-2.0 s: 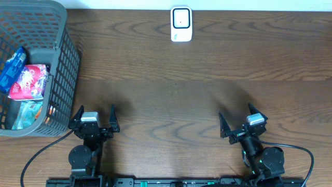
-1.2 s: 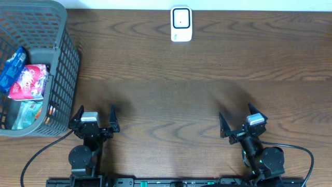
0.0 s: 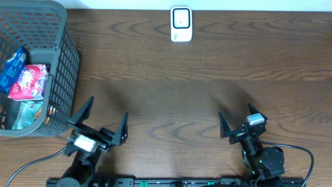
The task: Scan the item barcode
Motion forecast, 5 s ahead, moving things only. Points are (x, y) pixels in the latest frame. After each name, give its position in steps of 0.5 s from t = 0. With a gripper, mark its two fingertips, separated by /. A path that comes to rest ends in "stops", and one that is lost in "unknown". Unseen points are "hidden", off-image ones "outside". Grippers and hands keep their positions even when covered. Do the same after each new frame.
purple and pink package: (29, 82) (29, 82) (29, 82) (29, 82) (29, 82) (29, 82) hidden (29, 50) (79, 74) (113, 91) (113, 91)
long blue snack packet: (12, 70) (12, 70) (12, 70) (12, 70) (12, 70) (12, 70) (12, 70) (30, 73) hidden hidden (30, 73)
left gripper: (93, 96)/(127, 112) (85, 47)/(122, 60) (10, 13)/(29, 11) (3, 49)/(17, 60) (26, 61)/(48, 65) (27, 69)/(46, 72) (30, 70)/(43, 73) (26, 42)/(37, 48) (63, 22)/(68, 49) (129, 30)/(123, 58) (135, 60)/(139, 77)

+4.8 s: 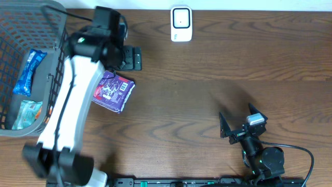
purple and pink package: (113, 91) (113, 91) (133, 81) (161, 68) (189, 69) (192, 71) stops
left gripper: (140, 49)/(140, 69) (127, 77)/(138, 90) (142, 66)/(146, 80) (165, 56)/(164, 69) (193, 55)/(192, 69) (123, 13)/(125, 31) (57, 33)/(61, 51) (22, 63)/(29, 77) (23, 80)/(34, 87) (25, 98)/(38, 98) (27, 105)/(37, 103)

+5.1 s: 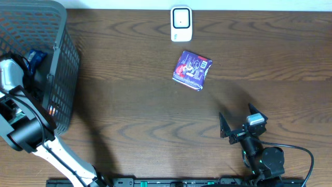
purple and pink package: (192, 71) (192, 71) (192, 71) (192, 71) (201, 71) (214, 72) stops
teal packet: (27, 115) hidden hidden (159, 53) (163, 69) hidden (183, 74) stops
left gripper: (27, 105)/(36, 104) (4, 60)/(10, 65) (103, 48)/(104, 61) (166, 49)/(163, 65) (182, 64)/(179, 78) (183, 53)/(182, 69) (135, 35)/(138, 52) (67, 49)/(77, 59) (26, 60)/(40, 65) (25, 64)/(40, 69) (25, 68)/(39, 73)

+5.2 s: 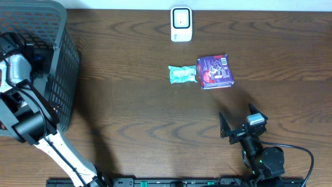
long blue snack packet: (30, 73) (25, 43) (56, 22) (136, 37) (161, 70) (165, 78) stops
left gripper: (26, 69)/(35, 73) (22, 42)/(30, 47) (54, 22)/(60, 31) (136, 33)/(139, 47) (159, 65)/(166, 69) (154, 47)/(159, 59) (73, 35)/(79, 50) (13, 60)/(24, 67) (24, 90)/(37, 90) (30, 105)/(43, 103) (33, 107)/(43, 104)

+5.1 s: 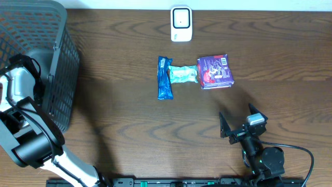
small orange packet: hidden hidden hidden (40, 117) hidden hidden (146, 44) hidden (150, 77) stops
left gripper: (34, 108)/(44, 104) (30, 103)/(40, 100) (31, 112)/(42, 108) (33, 114)/(42, 109) (13, 73)/(22, 74) (90, 53)/(93, 61) (155, 54)/(152, 67) (163, 65)/(159, 80) (166, 63)/(161, 81) (153, 64)/(150, 83) (140, 64)/(140, 85)

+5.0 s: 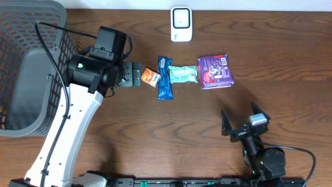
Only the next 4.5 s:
purple and pink package: (215, 72) (215, 72) (215, 72) (215, 72) (215, 72) (215, 72) (223, 68) (232, 67) (235, 68) (236, 67)
right gripper: (222, 110)/(252, 102) (220, 119)/(252, 98) (206, 87)/(233, 68) (219, 76)/(227, 66) (229, 67)/(229, 61) (222, 70)/(223, 65) (231, 66)/(231, 60) (227, 65)/(232, 59) (214, 73)/(223, 69) (214, 81)/(222, 76)

